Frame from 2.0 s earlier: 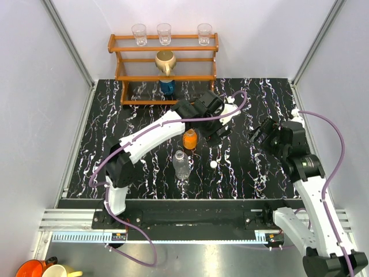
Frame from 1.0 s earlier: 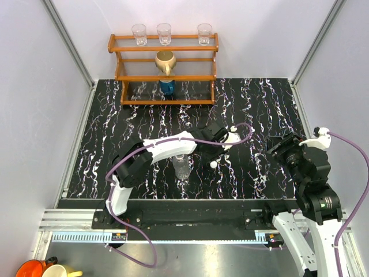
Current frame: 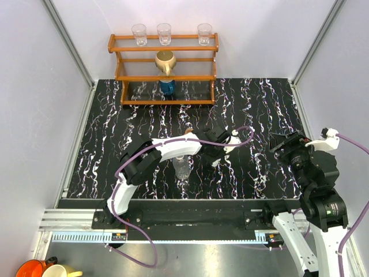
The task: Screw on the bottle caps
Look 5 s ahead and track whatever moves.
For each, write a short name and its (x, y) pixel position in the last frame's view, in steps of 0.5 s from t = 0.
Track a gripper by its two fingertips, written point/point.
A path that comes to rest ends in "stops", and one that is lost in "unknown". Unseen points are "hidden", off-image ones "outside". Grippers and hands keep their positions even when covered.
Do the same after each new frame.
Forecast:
white bottle cap with blue top: (214, 163) (220, 124) (205, 109) (198, 109) (196, 110) (196, 111) (194, 113) (197, 119) (204, 129) (204, 137) (210, 138)
left gripper: (212, 164)/(217, 162) (217, 125)/(221, 121) (203, 110)/(206, 106) (197, 110)/(199, 106) (195, 111)/(197, 107) (194, 113)/(196, 109) (193, 114)/(195, 110) (188, 118)/(189, 114) (179, 123)/(180, 120) (173, 150)/(170, 131) (174, 177)/(173, 161)
right gripper: (270, 151)/(270, 134) (260, 152)/(254, 127) (234, 142)/(235, 119) (206, 131)/(215, 109) (198, 125)/(208, 108) (195, 121)/(204, 109) (192, 118)/(199, 110) (194, 124)/(201, 116) (202, 134)/(207, 126) (202, 141)/(207, 135) (208, 142)/(213, 136)

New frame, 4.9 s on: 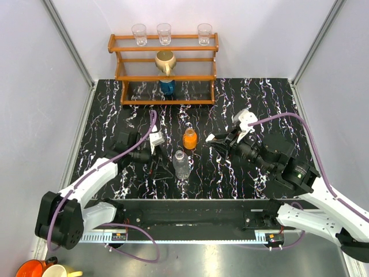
white bottle cap with blue top: (210, 138) (212, 137) (216, 138) (221, 138) (225, 139) (227, 140) (228, 140) (228, 141) (228, 142) (225, 146) (211, 160)
clear plastic bottle: (181, 165) (182, 166) (187, 166) (189, 164) (183, 170) (181, 180) (181, 182) (182, 181) (183, 181) (184, 176) (185, 161)
left gripper: (174, 177)/(172, 161) (182, 175)/(179, 160) (191, 175)/(188, 162) (194, 171)/(189, 160) (185, 178)/(181, 166) (182, 188)/(181, 175) (177, 189)/(176, 176) (174, 189)/(172, 177) (175, 189)/(172, 177) (177, 183)/(175, 171) (180, 168)/(178, 155)
right gripper: (208, 142)/(213, 136) (210, 141)/(214, 135) (214, 142)/(219, 136) (219, 142)/(224, 136) (223, 143)/(228, 136) (225, 144)/(230, 138) (226, 144)/(231, 138) (226, 145)/(231, 138) (226, 146)/(231, 139) (223, 150)/(228, 144) (210, 164)/(214, 157)

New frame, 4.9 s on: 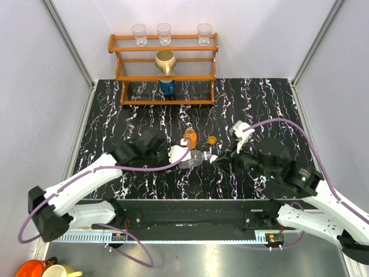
white bottle cap with blue top: (213, 159) (203, 164) (201, 170) (199, 170) (198, 172) (198, 175) (198, 178) (198, 180) (203, 177) (204, 173) (201, 172)
clear plastic bottle: (187, 160) (177, 166) (174, 171) (172, 174) (172, 175) (171, 177) (171, 178) (175, 172) (176, 172) (175, 173) (175, 175)
left gripper: (182, 167)/(180, 154) (171, 173)/(169, 160) (166, 180)/(164, 165) (163, 183)/(162, 168) (162, 184)/(161, 169) (161, 185)/(161, 171) (161, 186)/(161, 171) (164, 181)/(163, 167) (164, 180)/(163, 167) (164, 182)/(163, 168) (164, 183)/(163, 169)
right gripper: (212, 163)/(216, 156) (203, 168)/(205, 161) (202, 174)/(203, 167) (199, 174)/(201, 167) (199, 176)/(201, 169) (199, 179)/(200, 172) (199, 182)/(200, 175) (200, 185)/(200, 178) (204, 181)/(204, 174) (205, 177)/(206, 170) (202, 176)/(203, 169)

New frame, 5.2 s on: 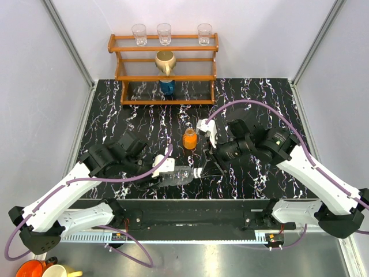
white bottle cap with blue top: (199, 173) (197, 174) (191, 168) (186, 164) (185, 154) (187, 137) (177, 123) (162, 120) (159, 131) (159, 135) (159, 139)
clear plastic bottle: (174, 176) (174, 177) (171, 171) (170, 168) (172, 161) (172, 149) (167, 143) (161, 148) (163, 158) (162, 160) (162, 163)
left gripper: (164, 184)/(163, 170) (163, 184)/(163, 170) (164, 179)/(163, 166) (164, 175)/(162, 162) (167, 169)/(162, 156) (166, 163)/(159, 151) (167, 161)/(154, 148) (171, 166)/(151, 150) (172, 177)/(151, 156) (172, 179)/(151, 157) (171, 180)/(150, 157)
right gripper: (201, 177)/(202, 170) (198, 178)/(199, 171) (193, 172)/(193, 165) (188, 166)/(189, 161) (184, 160)/(185, 153) (182, 153)/(192, 137) (195, 159)/(207, 140) (192, 144)/(204, 119) (176, 146)/(176, 114) (170, 149)/(166, 122) (164, 153)/(155, 130)

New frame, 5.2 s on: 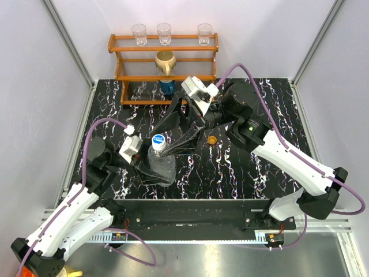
white bottle cap with blue top: (159, 141) (158, 136) (158, 131) (150, 108) (150, 107) (149, 139) (151, 151) (151, 152) (152, 152) (151, 131) (148, 112)
clear plastic bottle: (162, 164) (162, 160) (161, 154) (153, 133) (155, 133) (156, 160) (155, 171) (156, 173) (156, 172) (154, 152) (151, 134)
left gripper: (171, 181)/(150, 158) (171, 175)/(150, 155) (172, 169)/(150, 152) (165, 146)/(144, 135) (166, 145)/(145, 135) (166, 176)/(144, 156) (164, 188)/(143, 164) (164, 189)/(143, 166) (165, 188)/(143, 165) (165, 166)/(143, 150) (163, 146)/(142, 137)
right gripper: (161, 154)/(151, 134) (159, 147)/(153, 130) (156, 138)/(154, 126) (145, 113)/(149, 106) (136, 119)/(150, 109) (158, 162)/(158, 135) (151, 175)/(143, 147) (149, 170)/(142, 149) (149, 163)/(145, 148) (146, 139)/(148, 127) (139, 120)/(149, 109)

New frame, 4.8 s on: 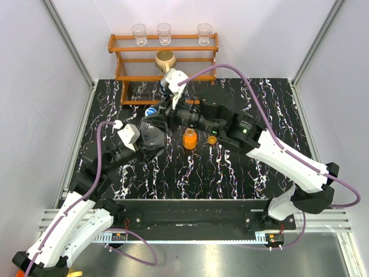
white bottle cap with blue top: (150, 113) (145, 110) (150, 140) (152, 152) (152, 151) (152, 146) (148, 122) (146, 109) (153, 119) (162, 143) (161, 143)
clear plastic bottle: (152, 134) (148, 133) (156, 162) (156, 172) (156, 172) (157, 167) (152, 144) (146, 129) (151, 140) (159, 163) (159, 164)
left gripper: (164, 147)/(143, 137) (160, 145)/(140, 136) (167, 177)/(144, 157) (164, 189)/(144, 165) (165, 188)/(144, 164) (166, 183)/(144, 161) (163, 158)/(142, 144) (155, 143)/(138, 132) (160, 155)/(141, 141) (165, 179)/(146, 157) (165, 179)/(146, 157)
right gripper: (144, 119)/(150, 110) (133, 120)/(146, 108) (160, 150)/(161, 119) (151, 166)/(142, 140) (150, 162)/(142, 145) (148, 152)/(145, 141) (143, 127)/(145, 117) (140, 109)/(148, 105) (149, 116)/(156, 106) (166, 138)/(160, 114) (161, 143)/(153, 126)

